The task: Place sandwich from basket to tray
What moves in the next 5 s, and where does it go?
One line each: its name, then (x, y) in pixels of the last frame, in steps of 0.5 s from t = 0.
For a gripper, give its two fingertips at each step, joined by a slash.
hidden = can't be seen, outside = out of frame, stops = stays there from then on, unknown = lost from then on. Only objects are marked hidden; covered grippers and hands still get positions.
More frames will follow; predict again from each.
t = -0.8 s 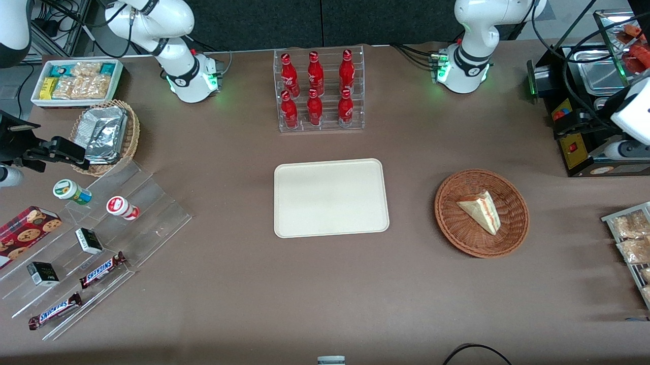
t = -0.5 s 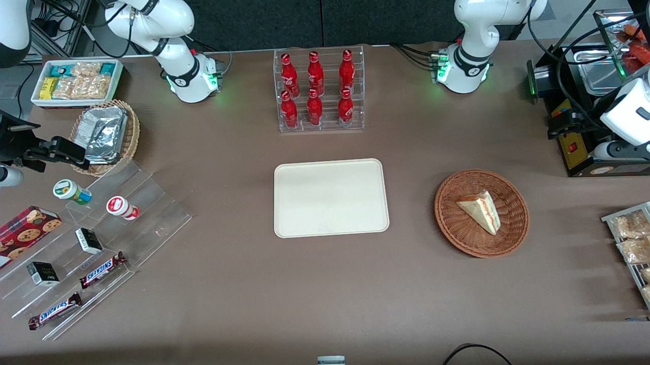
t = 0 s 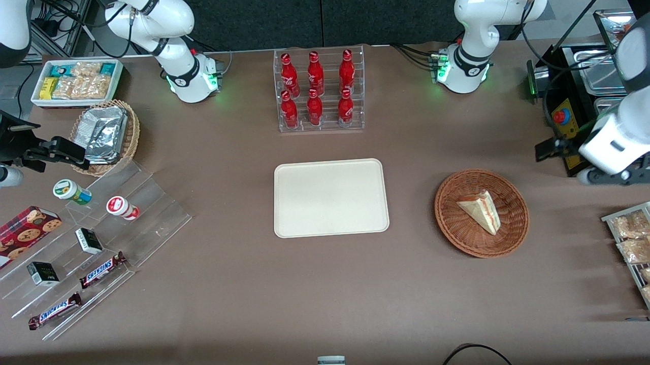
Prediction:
triangular sandwich: (481, 211) (481, 211) (481, 211) (481, 211) (481, 211) (481, 211) (483, 210) (484, 199) (413, 187) (354, 183) (331, 192)
gripper: (538, 159)/(578, 158) (510, 197)/(538, 182) (490, 207)/(510, 189) (483, 213)/(502, 195) (476, 215)/(495, 198) (472, 215)/(490, 198) (477, 206)/(484, 199) (485, 188)/(490, 184) (406, 165)/(412, 164) (348, 167)/(353, 167) (327, 180)/(332, 180)

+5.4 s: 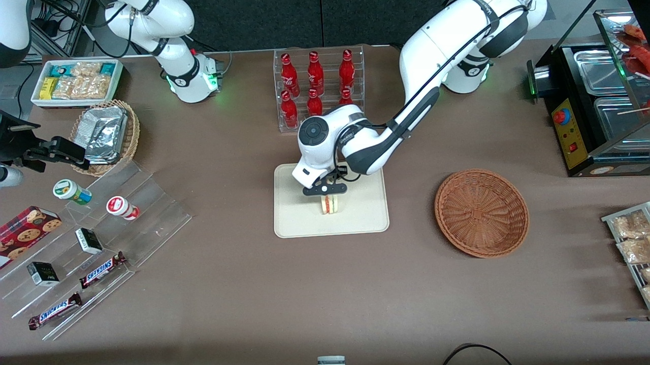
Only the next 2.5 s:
gripper: (326, 182)/(330, 182) (319, 183)/(337, 181) (333, 175)/(362, 167) (391, 163)/(426, 153) (444, 151)/(483, 144) (526, 126)/(569, 124)

